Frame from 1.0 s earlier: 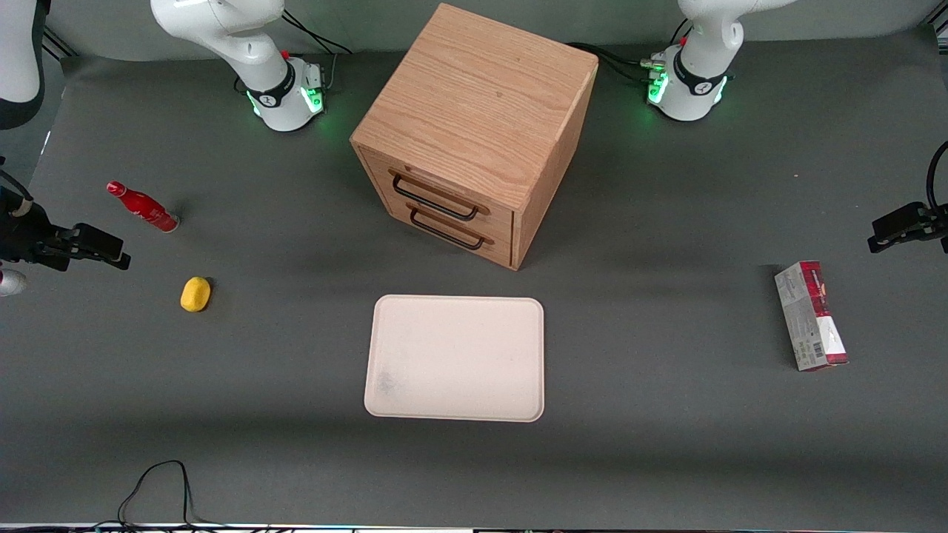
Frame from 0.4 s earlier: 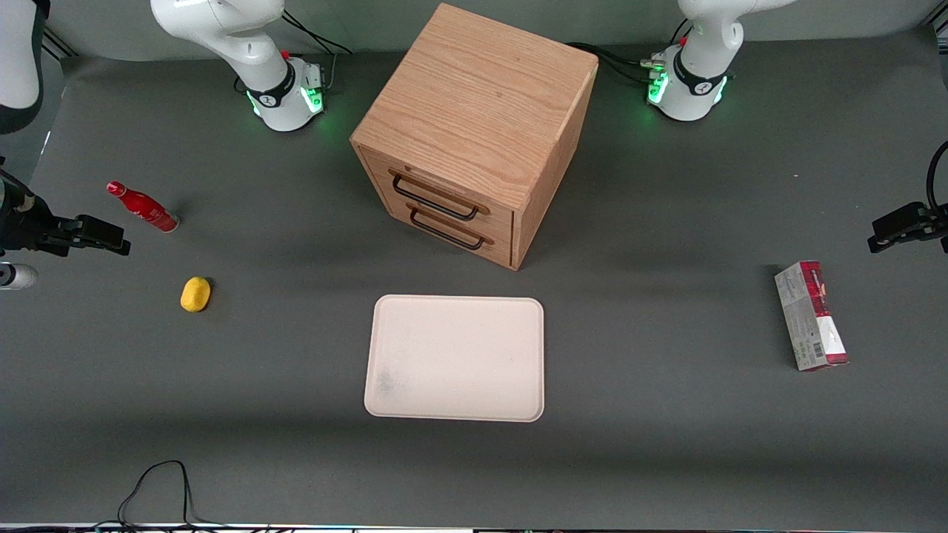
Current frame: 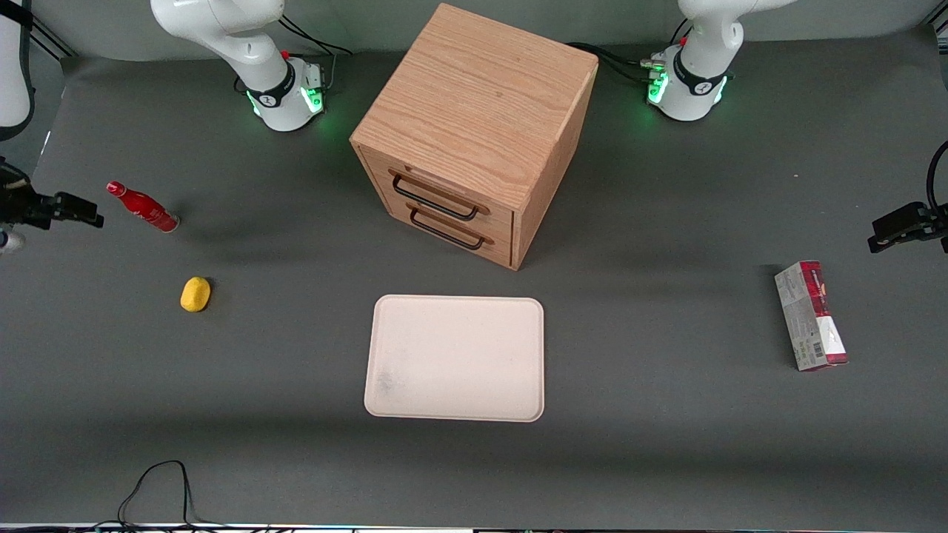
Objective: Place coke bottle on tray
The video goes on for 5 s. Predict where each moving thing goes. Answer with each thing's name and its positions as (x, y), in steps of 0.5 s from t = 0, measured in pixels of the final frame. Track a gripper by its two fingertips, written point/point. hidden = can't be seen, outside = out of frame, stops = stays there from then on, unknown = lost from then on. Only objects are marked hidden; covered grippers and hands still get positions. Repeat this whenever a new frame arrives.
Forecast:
red coke bottle: (145, 207) (145, 207) (145, 207) (145, 207) (145, 207) (147, 209) (133, 224) (214, 277) (337, 353) (393, 390) (394, 391)
gripper: (52, 226)/(101, 224) (88, 198)/(129, 195) (104, 193)/(142, 190) (109, 192)/(134, 190) (119, 193)/(131, 191) (117, 195)/(131, 193) (91, 197)/(109, 194) (165, 257)/(185, 252) (318, 343)/(335, 336) (371, 377)/(385, 371) (359, 379)/(394, 369)

